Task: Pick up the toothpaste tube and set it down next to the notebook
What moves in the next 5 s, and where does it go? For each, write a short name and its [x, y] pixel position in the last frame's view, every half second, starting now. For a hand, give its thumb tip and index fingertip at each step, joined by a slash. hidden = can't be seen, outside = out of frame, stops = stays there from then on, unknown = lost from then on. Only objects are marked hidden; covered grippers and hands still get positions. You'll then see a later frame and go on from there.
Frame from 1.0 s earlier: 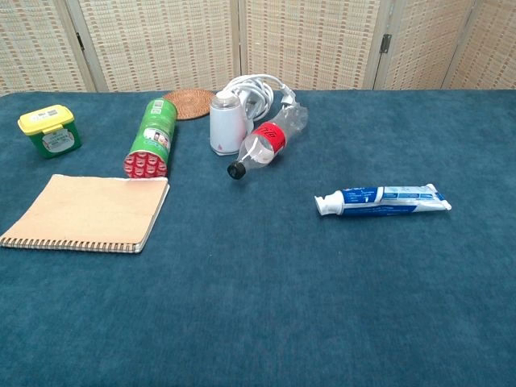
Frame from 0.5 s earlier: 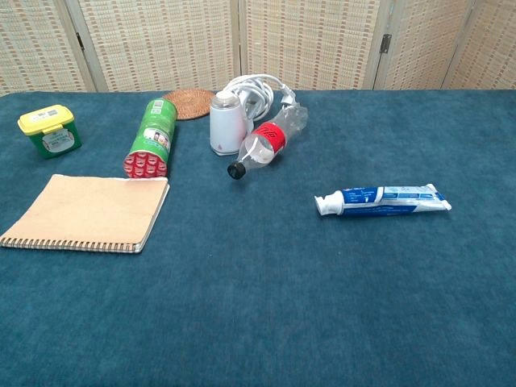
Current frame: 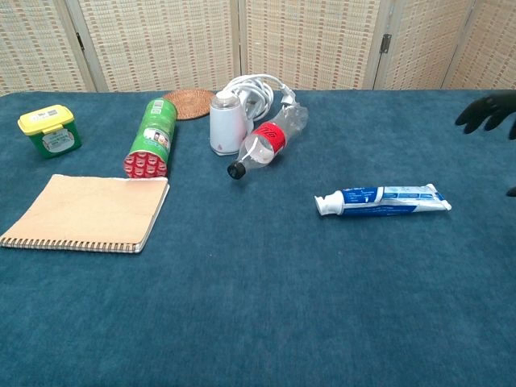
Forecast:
blue and white toothpaste tube: [382, 201] [382, 201] [382, 201] [385, 202] [385, 199] [368, 173] [309, 139] [236, 133] [174, 125] [139, 124] [123, 125]
right robot hand: [507, 193]/[456, 123] [409, 209]/[367, 156] [391, 227]/[361, 188] [383, 215]/[362, 190] [377, 207]/[362, 187] [360, 177]/[353, 153] [308, 146]/[305, 114] [234, 141]/[234, 108] [173, 135]/[176, 102] [137, 133]/[143, 101] [120, 132]/[128, 101]

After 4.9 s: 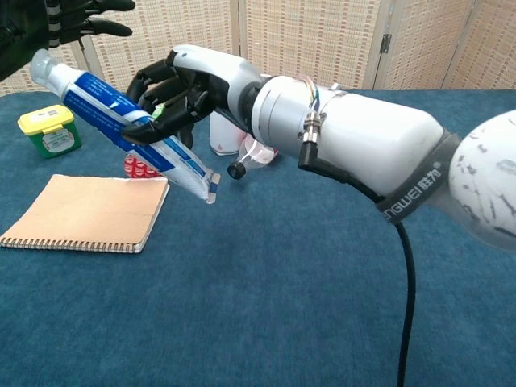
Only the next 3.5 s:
blue and white toothpaste tube: [124, 124] [119, 127] [127, 132] [129, 135] [204, 160] [234, 193] [252, 213] [252, 212]
left robot hand: outside outside [63, 0]/[170, 0] [71, 0]/[173, 2] [6, 0]/[118, 0] [8, 7]/[102, 22] [20, 67]/[75, 44] [35, 150]/[49, 57]
right robot hand: [122, 132]/[130, 101] [113, 133]/[123, 102] [119, 137]/[128, 106] [121, 138]/[127, 106] [194, 163]/[192, 135] [237, 168]/[219, 136] [316, 149]/[285, 109] [395, 117]/[360, 68]

